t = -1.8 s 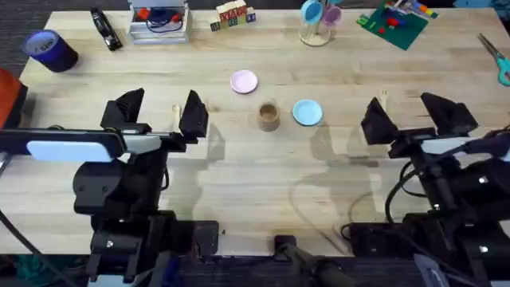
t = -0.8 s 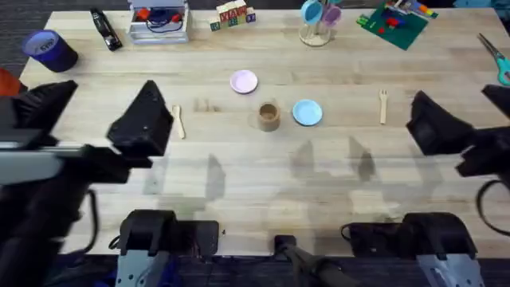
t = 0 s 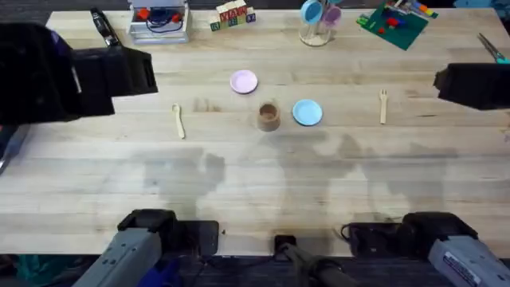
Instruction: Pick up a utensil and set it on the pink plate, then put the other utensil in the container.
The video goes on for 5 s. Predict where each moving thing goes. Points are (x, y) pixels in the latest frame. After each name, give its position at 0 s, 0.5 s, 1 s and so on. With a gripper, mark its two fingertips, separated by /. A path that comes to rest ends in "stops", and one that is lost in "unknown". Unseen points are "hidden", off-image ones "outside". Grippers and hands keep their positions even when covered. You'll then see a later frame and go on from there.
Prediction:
wooden spoon: (178, 121) (178, 121) (178, 121) (178, 121) (178, 121) (178, 121) (178, 121) (178, 121) (179, 121) (177, 122) (169, 85)
robot's left gripper: (57, 85)/(132, 77) (66, 91)/(137, 82) (105, 109)/(159, 99) (133, 110)/(176, 102) (147, 115)/(184, 106) (153, 116)/(188, 108) (157, 123)/(190, 114) (158, 123)/(191, 114) (175, 118)/(176, 118) (174, 125)/(174, 125) (157, 84)/(157, 84)

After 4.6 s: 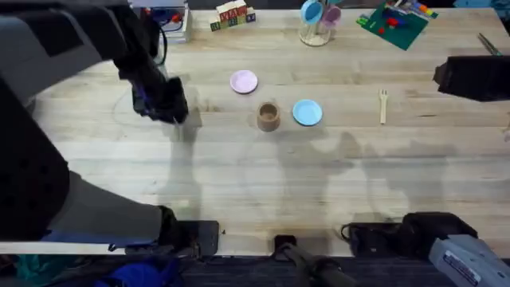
wooden spoon: (177, 123) (167, 75) (194, 61) (219, 50) (233, 54) (236, 63) (240, 72) (243, 79) stops
robot's left gripper: (172, 120)/(172, 120) (162, 68)/(162, 68) (196, 38)/(196, 38) (216, 44)/(216, 44) (230, 49)/(230, 49) (233, 65)/(233, 65) (241, 70)/(241, 70) (241, 74)/(242, 74) (240, 74)/(243, 75) (232, 72)/(252, 75) (226, 66)/(257, 71)

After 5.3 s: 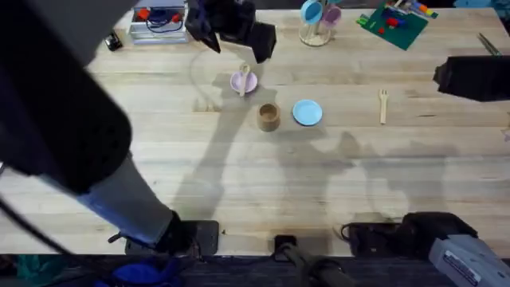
robot's left gripper: (217, 49)/(254, 56) (197, 34)/(242, 43) (161, 27)/(220, 41) (137, 42)/(203, 60) (162, 32)/(218, 73) (202, 88)/(237, 130) (218, 96)/(244, 145) stops
robot's right gripper: (435, 68)/(501, 65) (435, 68)/(501, 65) (436, 68)/(501, 65) (435, 68)/(501, 65) (434, 72)/(499, 69) (432, 80)/(496, 77) (428, 95)/(490, 93) (401, 92)/(453, 103) (400, 87)/(446, 102) (378, 90)/(416, 102) (365, 90)/(399, 101)

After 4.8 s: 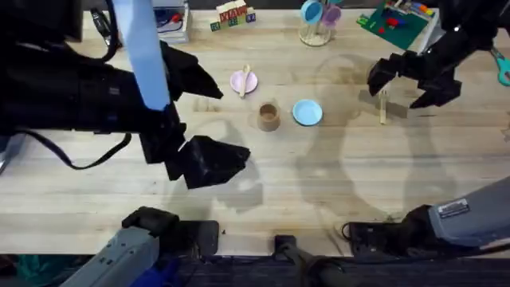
wooden fork: (383, 107) (383, 107) (383, 107) (380, 105) (386, 91) (385, 64) (368, 29) (356, 22) (345, 34) (303, 65) (281, 82)
robot's right gripper: (371, 91)/(406, 102) (358, 97)/(391, 105) (358, 97)/(391, 105) (373, 100)/(374, 100) (375, 97)/(375, 97) (391, 53)/(391, 53) (362, 20)/(362, 20) (351, 15)/(351, 15) (338, 35)/(338, 35) (294, 66)/(294, 66) (275, 84)/(275, 84)

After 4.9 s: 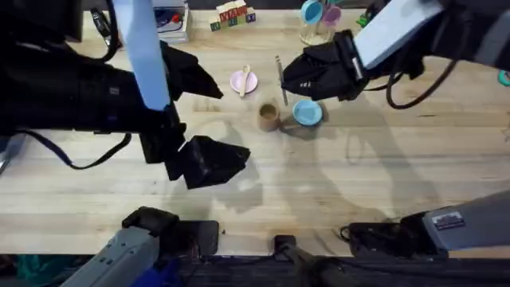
wooden fork: (282, 81) (275, 86) (269, 91) (267, 97) (266, 100) (266, 100) (266, 112) (265, 120) stops
robot's right gripper: (277, 82)/(277, 82) (268, 86)/(268, 86) (264, 91)/(264, 91) (263, 93)/(263, 93) (262, 100)/(262, 100) (262, 100)/(262, 100) (263, 106)/(261, 101) (267, 121)/(257, 87) (270, 117)/(261, 87) (286, 116)/(280, 81) (327, 133)/(336, 91)

